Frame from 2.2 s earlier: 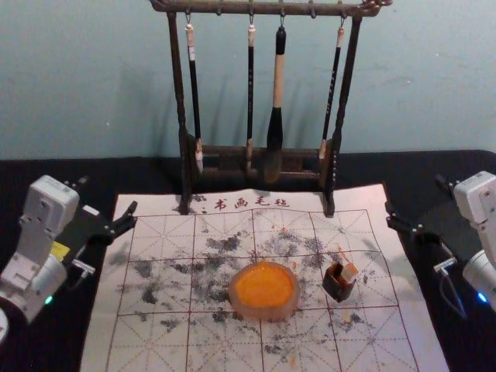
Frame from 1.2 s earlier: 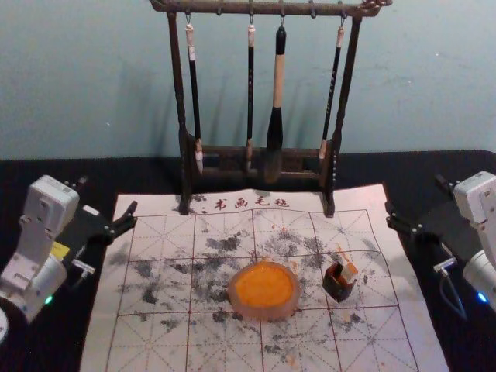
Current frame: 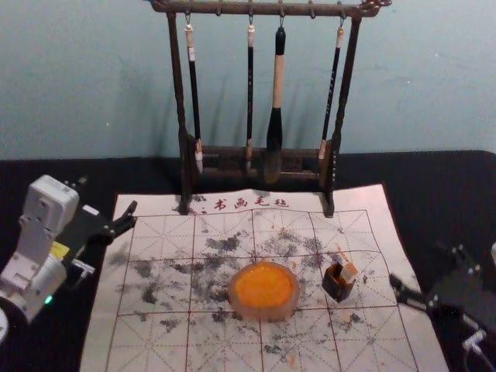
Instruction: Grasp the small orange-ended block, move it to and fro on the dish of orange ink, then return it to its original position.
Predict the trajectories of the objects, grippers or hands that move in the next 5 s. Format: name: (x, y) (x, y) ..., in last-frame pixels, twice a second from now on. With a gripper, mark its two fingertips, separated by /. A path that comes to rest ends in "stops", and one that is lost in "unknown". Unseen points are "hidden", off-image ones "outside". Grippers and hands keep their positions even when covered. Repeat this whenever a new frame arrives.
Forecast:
small orange ink stick: (344, 280) (344, 280) (344, 280) (344, 280) (344, 280) (344, 279) (345, 279) (345, 279) (342, 255) (338, 224) (315, 235)
robot's right gripper: (395, 271)/(436, 242) (353, 295)/(391, 263) (331, 278)/(370, 252) (323, 277)/(362, 252) (323, 276)/(362, 251) (329, 270)/(353, 255) (341, 265)/(346, 262) (342, 265)/(345, 263) (347, 249)/(349, 247) (335, 211)/(337, 209) (277, 226)/(279, 223)

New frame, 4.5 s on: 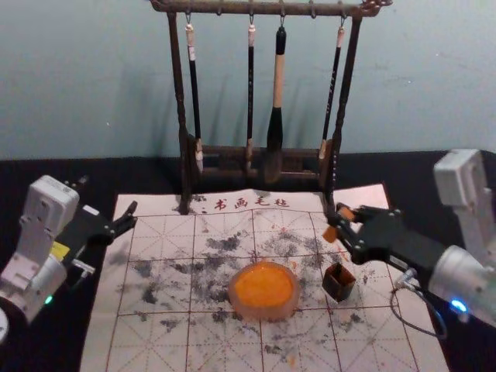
small orange ink stick: (338, 224) (315, 235) (291, 247) (268, 258) (270, 258) (272, 258) (274, 261) (278, 267) (279, 274) (270, 282) (260, 279)
robot's right gripper: (335, 211)/(337, 209) (277, 226)/(279, 223) (259, 240)/(261, 237) (260, 246)/(262, 243) (258, 245)/(260, 242) (262, 244)/(263, 242) (269, 247)/(271, 245) (274, 254)/(276, 252) (272, 263)/(274, 261) (261, 270)/(263, 268) (251, 268)/(253, 265)

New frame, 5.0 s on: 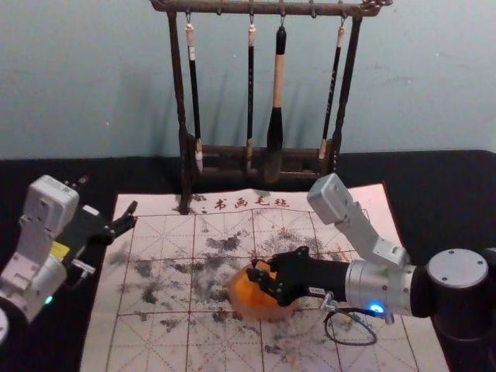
small orange ink stick: (260, 279) (263, 270) (267, 262) (278, 263) (271, 272) (263, 282) (254, 273) (265, 260) (277, 263) (268, 267) (259, 271)
robot's right gripper: (251, 268)/(253, 265) (250, 258)/(252, 255) (260, 249)/(261, 247) (271, 250)/(273, 248) (272, 263)/(274, 260) (254, 272)/(256, 269) (245, 261)/(247, 258) (258, 248)/(259, 246) (270, 252)/(272, 249) (268, 265)/(270, 262) (251, 270)/(252, 267)

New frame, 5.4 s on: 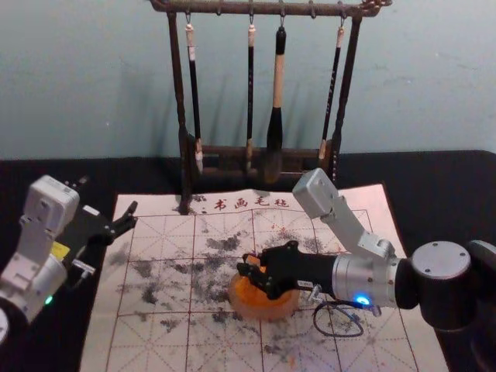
small orange ink stick: (252, 274) (257, 265) (263, 262) (266, 253) (277, 230) (311, 221) (344, 243) (348, 262) (347, 267) (346, 271) (343, 273)
robot's right gripper: (242, 263)/(244, 260) (248, 252)/(250, 250) (257, 250)/(258, 248) (258, 243)/(260, 241) (267, 210)/(269, 208) (309, 203)/(311, 201) (343, 234)/(346, 232) (343, 248)/(345, 246) (341, 253)/(343, 251) (342, 258)/(344, 256) (337, 261)/(339, 259)

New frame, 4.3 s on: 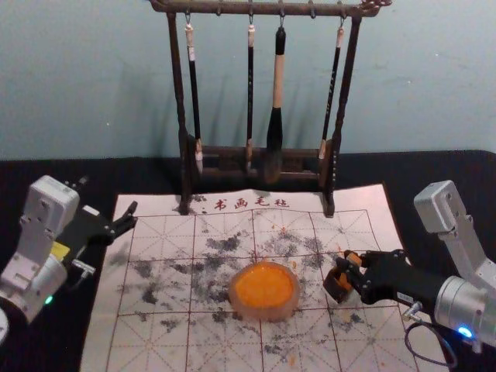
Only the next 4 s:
robot's right gripper: (343, 258)/(345, 256) (339, 258)/(341, 256) (336, 262)/(338, 260) (331, 265)/(340, 257) (322, 269)/(347, 249) (355, 194)/(401, 173) (371, 222)/(417, 204) stops

